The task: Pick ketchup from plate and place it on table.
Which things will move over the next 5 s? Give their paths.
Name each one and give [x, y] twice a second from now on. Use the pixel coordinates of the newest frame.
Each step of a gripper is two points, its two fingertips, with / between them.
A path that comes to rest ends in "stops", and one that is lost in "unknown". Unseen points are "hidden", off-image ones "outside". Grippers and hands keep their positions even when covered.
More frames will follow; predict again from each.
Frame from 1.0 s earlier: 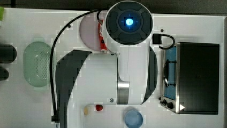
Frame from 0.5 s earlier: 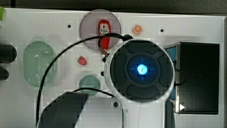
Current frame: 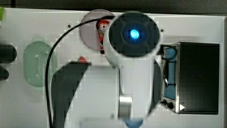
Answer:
red ketchup bottle: [104, 36] hidden hidden hidden hidden hidden hidden hidden [105, 36] hidden [133, 46]
gripper: [129, 68]/[111, 51] [119, 61]/[102, 51] [116, 51]/[99, 46] [116, 45]/[101, 42] [113, 42]/[99, 41] [110, 38]/[96, 37] [110, 37]/[100, 36] [110, 36]/[100, 36] [113, 32]/[101, 30] [123, 31]/[109, 27] [136, 53]/[124, 47]

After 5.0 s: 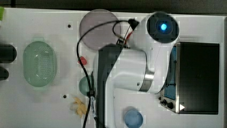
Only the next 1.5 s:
red ketchup bottle: [133, 46] hidden [117, 76] [117, 74]
gripper: [136, 56]/[124, 50] [128, 73]/[117, 67] [124, 79]/[114, 74] [126, 81]/[113, 74]

